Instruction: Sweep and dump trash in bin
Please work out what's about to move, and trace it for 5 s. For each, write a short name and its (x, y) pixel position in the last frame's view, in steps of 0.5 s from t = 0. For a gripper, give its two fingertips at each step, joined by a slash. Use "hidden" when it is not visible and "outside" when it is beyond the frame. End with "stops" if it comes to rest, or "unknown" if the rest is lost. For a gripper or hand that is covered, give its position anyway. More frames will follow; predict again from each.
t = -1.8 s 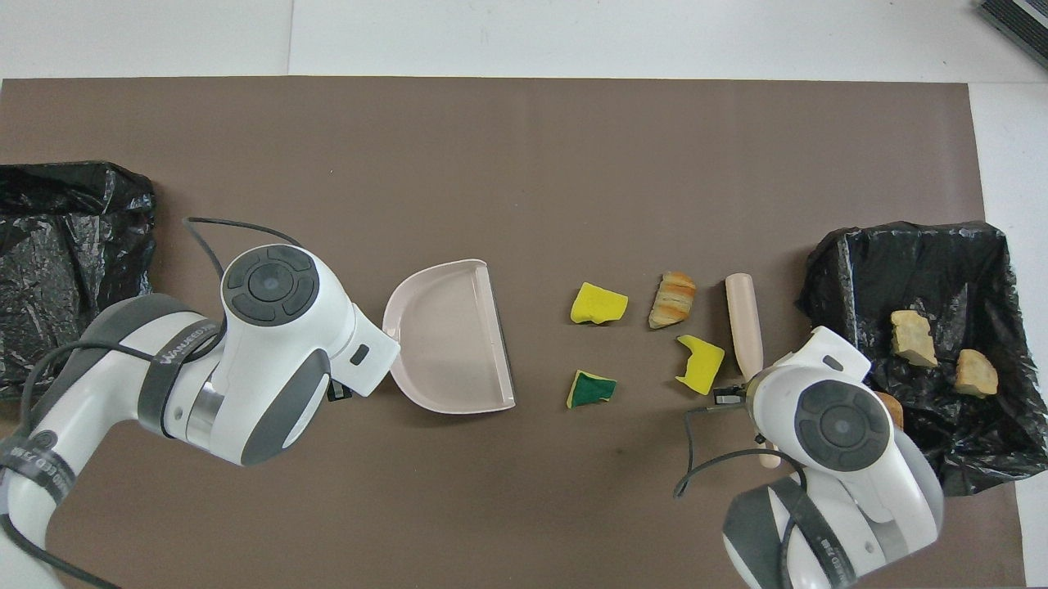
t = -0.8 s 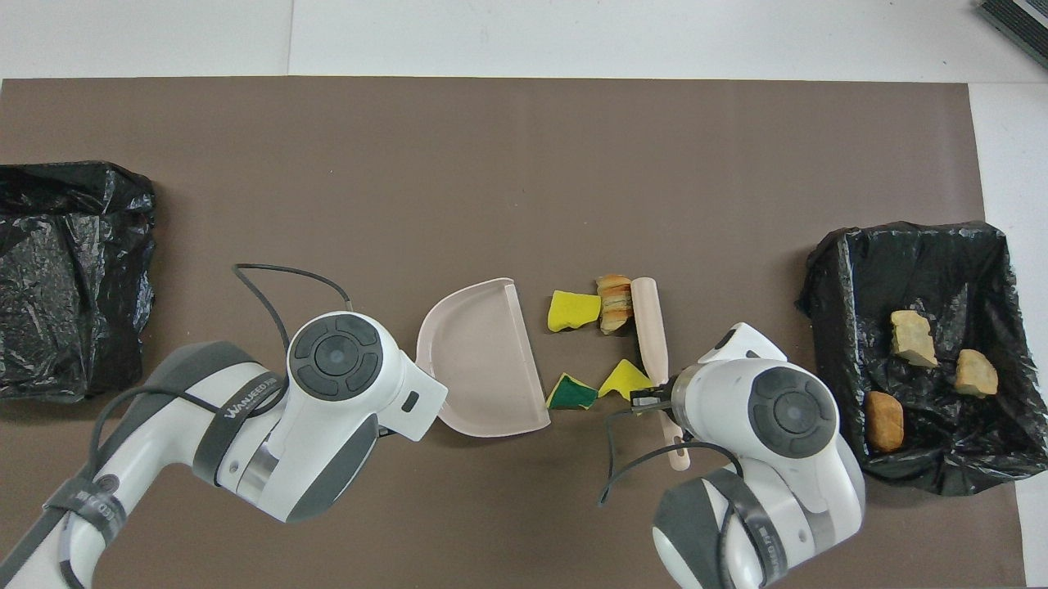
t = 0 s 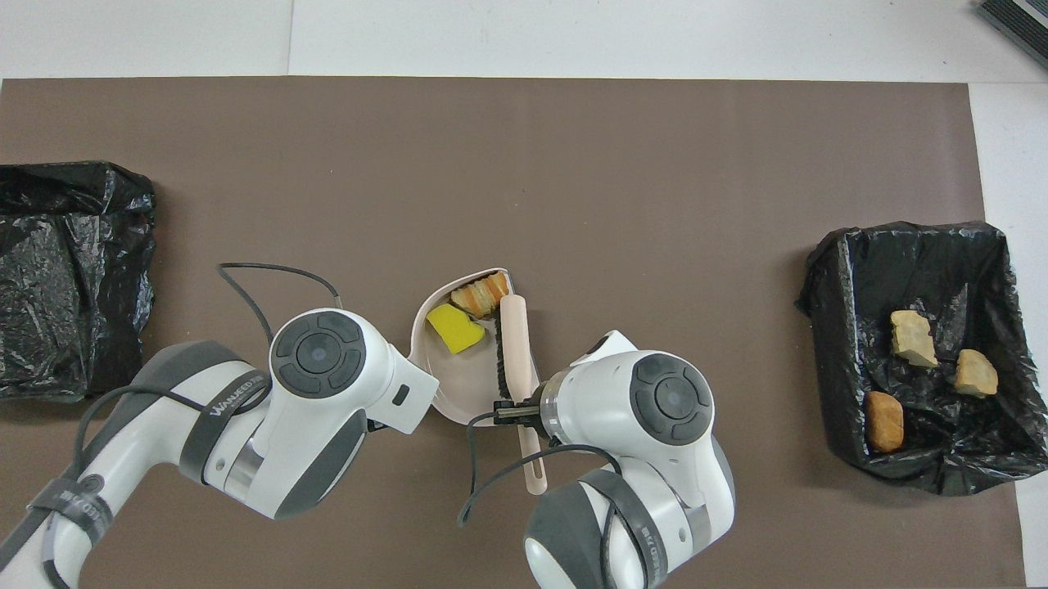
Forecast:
pale pink dustpan: (457, 352) (436, 349) (445, 393) (459, 403) (472, 392) (463, 371) (448, 350) (439, 336) (427, 327) (422, 354) (432, 363)
beige hand brush: (522, 386) (591, 418) (663, 458) (667, 489) (617, 479) (558, 456) (526, 448) (551, 470) (573, 476) (578, 445) (562, 419)
yellow sponge chunk: (455, 327) (431, 321) (440, 362) (454, 373) (468, 364) (455, 353) (435, 339) (425, 327) (411, 319) (405, 343) (418, 353)
notched yellow sponge piece: hidden (619, 395) (629, 398) (630, 397) (591, 387) (525, 366) (487, 357) (523, 368) (555, 371) (560, 348) (578, 327)
green and yellow sponge piece: hidden hidden (580, 419) (580, 419) (568, 414) (517, 402) (469, 389) (459, 378) (447, 368) (431, 397) (442, 406)
striped bread piece: (480, 294) (461, 294) (472, 337) (485, 346) (497, 335) (490, 316) (472, 293) (454, 277) (437, 267) (440, 297) (450, 308)
robot's left gripper: (379, 388)/(374, 368) (339, 370)/(337, 349) (346, 415)/(346, 393) (369, 427)/(367, 405) (388, 416)/(384, 395) (392, 414)/(388, 394) (363, 386)/(357, 365) (357, 381)/(349, 361) (340, 374)/(333, 354) (328, 387)/(324, 366) (341, 396)/(337, 376)
robot's right gripper: (533, 413)/(517, 413) (604, 444)/(586, 444) (682, 483)/(665, 481) (671, 533)/(654, 530) (628, 513)/(612, 511) (537, 465)/(520, 464) (538, 481)/(519, 480) (569, 506)/(549, 507) (589, 514)/(568, 515) (590, 481)/(570, 481) (573, 454)/(553, 455)

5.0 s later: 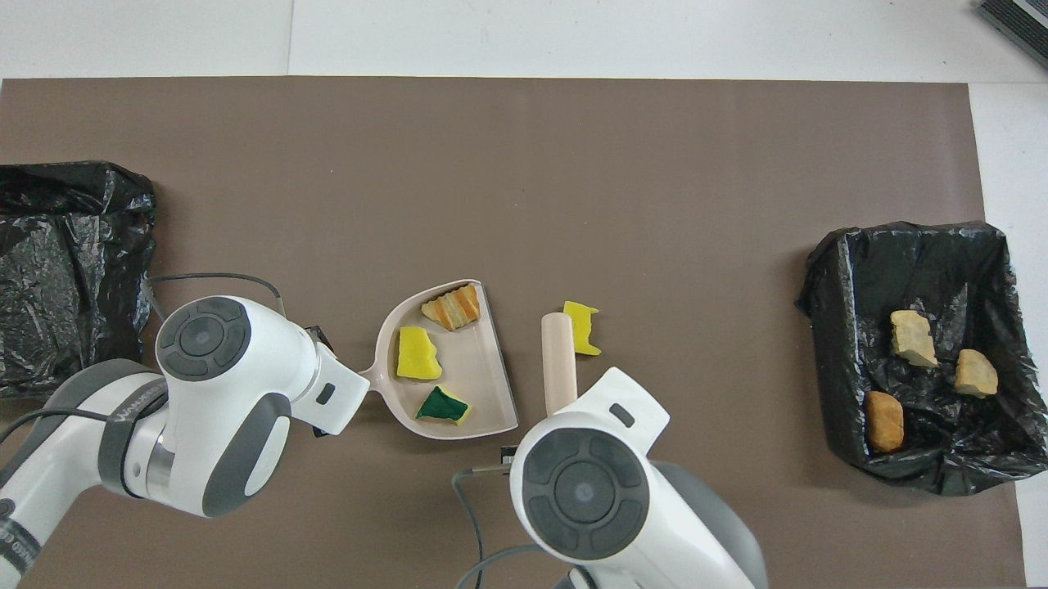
pale pink dustpan: (432, 363) (436, 358) (441, 357) (440, 357) (419, 340) (413, 329) (414, 327) (404, 324) (391, 318) (328, 297) (216, 262)
beige hand brush: (562, 419) (655, 371) (601, 395) (527, 415) (491, 430) (462, 465) (426, 503) (392, 521) (418, 544) (467, 560) (478, 553)
yellow sponge chunk: (418, 353) (419, 348) (424, 348) (422, 347) (398, 333) (392, 322) (395, 322) (382, 319) (368, 313) (307, 293) (200, 259)
notched yellow sponge piece: (578, 327) (578, 327) (542, 344) (486, 375) (448, 376) (447, 375) (445, 383) (430, 383) (417, 376) (357, 356) (251, 326)
green and yellow sponge piece: (442, 406) (446, 399) (452, 399) (443, 394) (427, 377) (424, 368) (425, 366) (415, 361) (402, 354) (344, 333) (241, 299)
striped bread piece: (450, 308) (450, 301) (454, 299) (453, 300) (429, 284) (421, 271) (422, 269) (410, 265) (395, 257) (337, 232) (233, 193)
robot's left gripper: (341, 396)/(337, 376) (345, 393)/(340, 373) (350, 394)/(345, 374) (352, 395)/(346, 375) (335, 385)/(328, 366) (330, 378)/(321, 360) (332, 378)/(324, 360) (319, 383)/(310, 364) (298, 373)/(289, 354) (264, 359)/(254, 340) (112, 335)/(101, 313)
robot's right gripper: (573, 454)/(553, 455) (671, 391)/(653, 393) (615, 417)/(600, 422) (529, 450)/(513, 455) (512, 453)/(495, 456) (477, 498)/(458, 501) (439, 544)/(418, 546) (393, 554)/(372, 554) outside outside outside

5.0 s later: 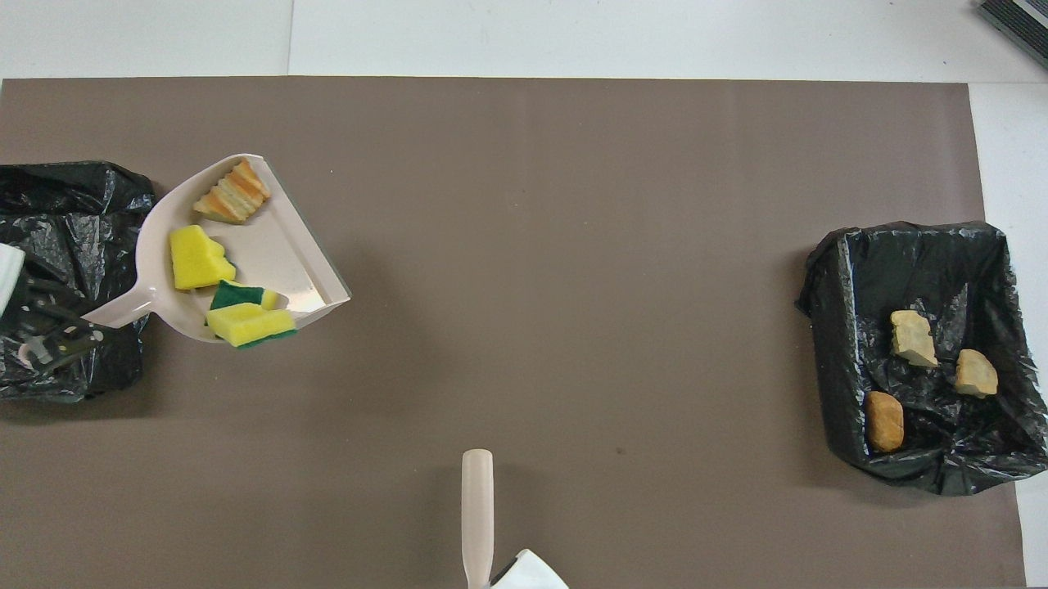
pale pink dustpan: (216, 262) (31, 266) (3, 319) hidden hidden hidden hidden (92, 239) (291, 238) (441, 238) (471, 258)
beige hand brush: (478, 553) (457, 548) (454, 530) (465, 492) stops
yellow sponge chunk: (200, 259) (10, 257) hidden hidden hidden (23, 273) (29, 272) (29, 272) hidden (29, 272) (29, 272)
notched yellow sponge piece: (251, 326) (52, 324) hidden (7, 329) (11, 331) (8, 339) (5, 357) stops
green and yellow sponge piece: (241, 299) (47, 298) hidden hidden hidden (49, 308) (49, 308) (49, 308) hidden (49, 308) (49, 308)
striped bread piece: (233, 193) (38, 193) hidden (1, 223) (7, 226) (7, 226) (7, 226) hidden hidden (7, 226) (7, 226)
robot's left gripper: (112, 335)/(101, 313) outside outside outside outside outside outside outside (253, 334)/(226, 325) (428, 319)/(405, 316) (479, 337)/(458, 335)
robot's right gripper: outside (466, 583)/(449, 583) (464, 562)/(447, 563) (475, 523)/(448, 523) (524, 462)/(453, 465) (622, 366)/(546, 381) (759, 296)/(688, 326) (861, 256)/(789, 287) (959, 240)/(879, 254) (1025, 264)/(939, 266) (1014, 277)/(929, 279)

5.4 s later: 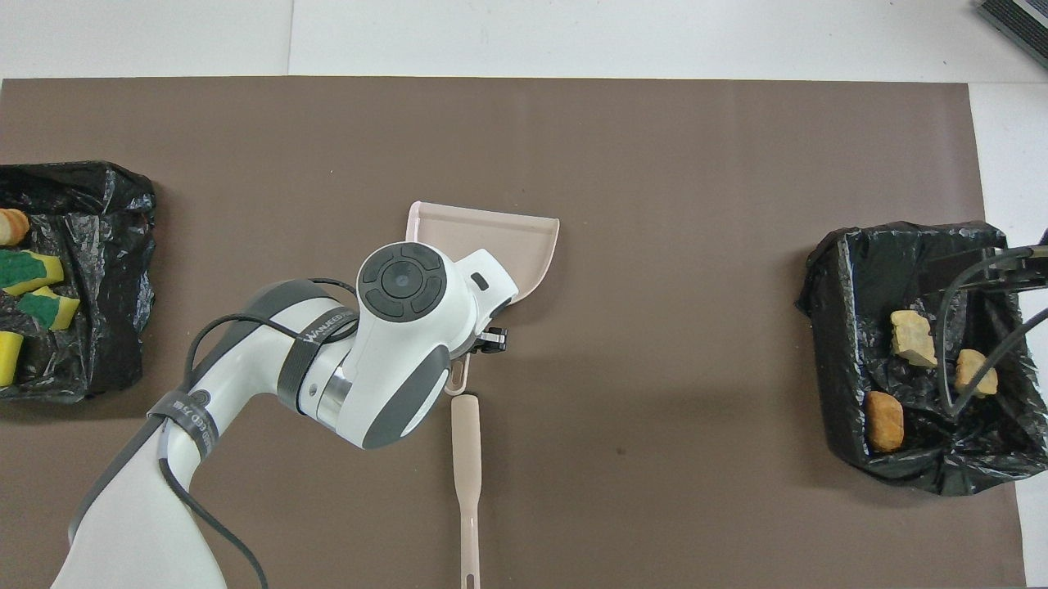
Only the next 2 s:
robot's left gripper: (473, 344)/(452, 342) (457, 331)/(412, 329) (307, 294)/(236, 285) (178, 313)/(97, 297) (100, 350)/(1, 330)

